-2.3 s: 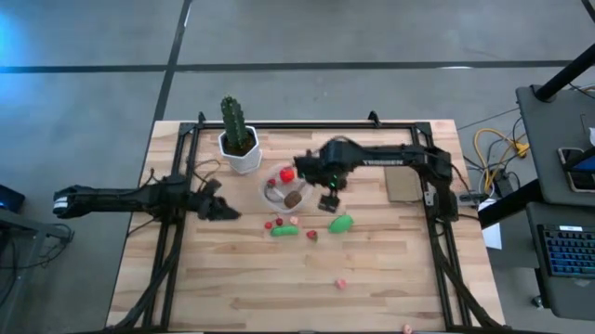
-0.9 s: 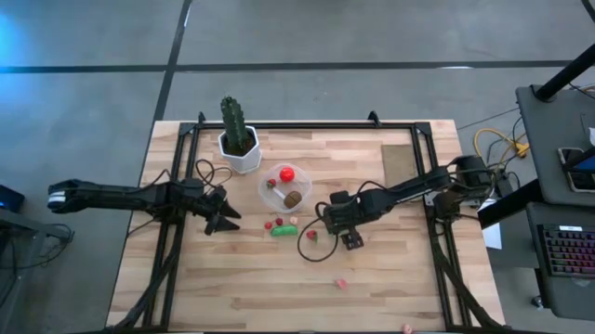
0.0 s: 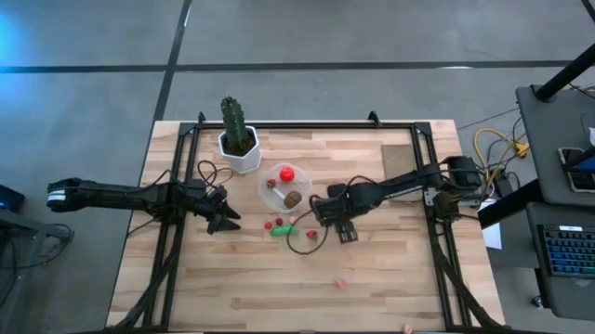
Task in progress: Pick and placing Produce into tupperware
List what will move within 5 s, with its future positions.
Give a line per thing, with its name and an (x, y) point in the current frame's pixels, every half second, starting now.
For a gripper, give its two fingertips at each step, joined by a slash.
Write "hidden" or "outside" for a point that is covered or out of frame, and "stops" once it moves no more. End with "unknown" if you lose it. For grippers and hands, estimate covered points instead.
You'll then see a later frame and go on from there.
right gripper: (333, 223)/(329, 210) (296, 192)/(294, 179) (291, 188)/(289, 175) (295, 185)/(293, 167) (328, 206)/(326, 188) (349, 247)/(344, 230) (341, 285)/(332, 270) (373, 325)/(361, 313) (406, 332)/(393, 324) (412, 332)/(399, 324) (413, 332)/(400, 324)

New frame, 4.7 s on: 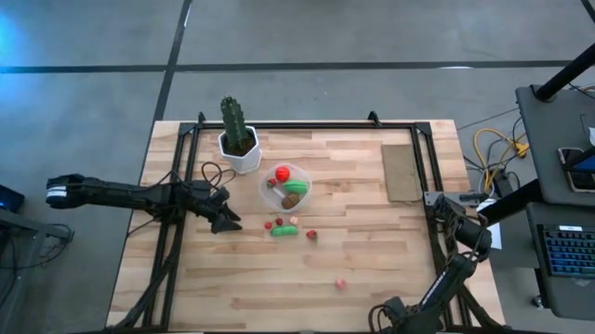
right gripper: (413, 332)/(400, 324) (413, 332)/(401, 324) (412, 332)/(403, 326) (407, 332)/(398, 325) (402, 331)/(394, 324) (379, 301)/(372, 294) (330, 217)/(329, 209) (290, 182)/(291, 173) (277, 186)/(281, 173) (298, 223)/(296, 209) (319, 255)/(314, 241)

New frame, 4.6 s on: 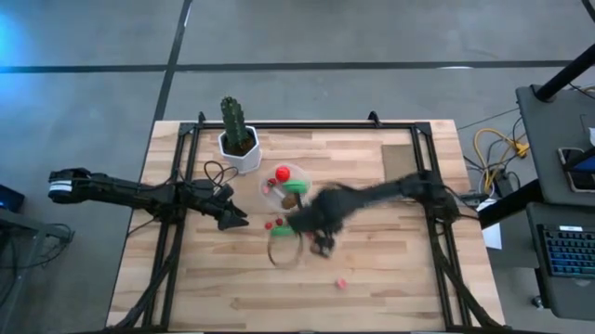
pink toy fruit: (340, 283) hidden hidden hidden hidden hidden hidden hidden hidden (270, 194) (270, 194)
right gripper: (303, 232)/(300, 218) (323, 261)/(317, 247) (343, 289)/(334, 276) (343, 288)/(335, 277) (343, 287)/(336, 278) (340, 284)/(335, 276) (327, 269)/(322, 262) (313, 254)/(310, 247) (300, 233)/(298, 222) (286, 211)/(287, 197) (287, 209)/(289, 195)

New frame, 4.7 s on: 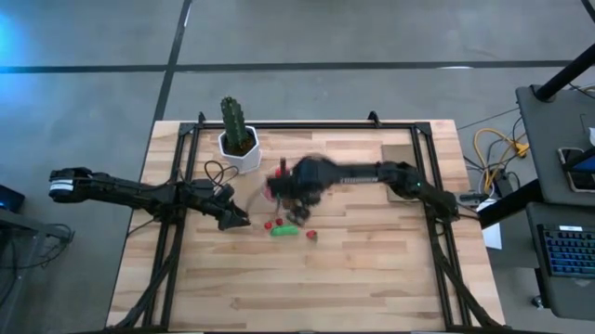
toy strawberry: (312, 236) hidden hidden hidden hidden hidden (278, 190) stops
right gripper: (281, 202)/(283, 186) (290, 214)/(293, 200) (300, 225)/(303, 214) (310, 237)/(313, 228) (296, 216)/(301, 206) (283, 196)/(288, 183) (277, 208)/(280, 193) (280, 230)/(281, 215) (283, 236)/(283, 222) (284, 235)/(284, 224) (285, 235)/(285, 226)

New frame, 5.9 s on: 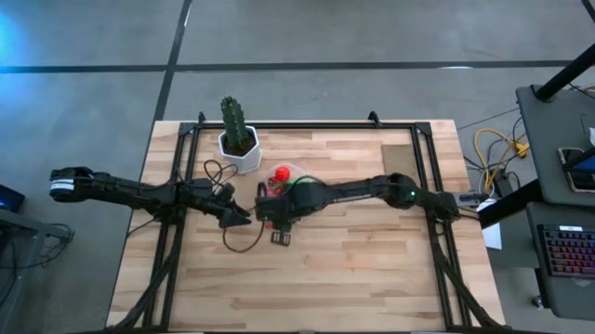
right gripper: (276, 219)/(278, 211) (277, 214)/(280, 203) (278, 208)/(281, 195) (280, 216)/(286, 203) (282, 219)/(291, 207) (285, 221)/(295, 210) (288, 225)/(297, 214) (289, 225)/(297, 216) (289, 223)/(295, 216) (285, 212)/(290, 205) (278, 194)/(282, 186)

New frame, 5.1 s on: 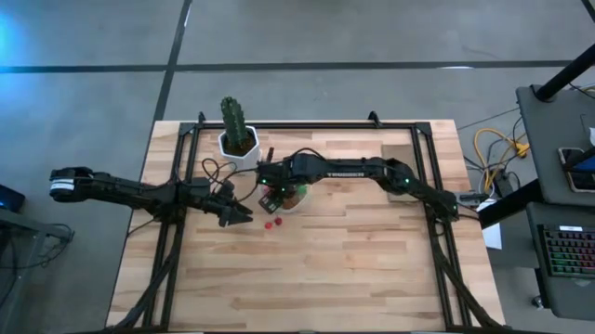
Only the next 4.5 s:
left gripper: (253, 212)/(253, 220) (251, 214)/(251, 222) (246, 220)/(247, 227) (243, 222)/(245, 230) stops
right gripper: (276, 190)/(281, 183) (277, 212)/(279, 201) (280, 227)/(280, 216) (280, 226)/(280, 215) (279, 223)/(279, 212) (280, 223)/(280, 212) (278, 224)/(280, 214) (275, 218)/(276, 209) (270, 210)/(272, 203) (268, 206)/(270, 199)

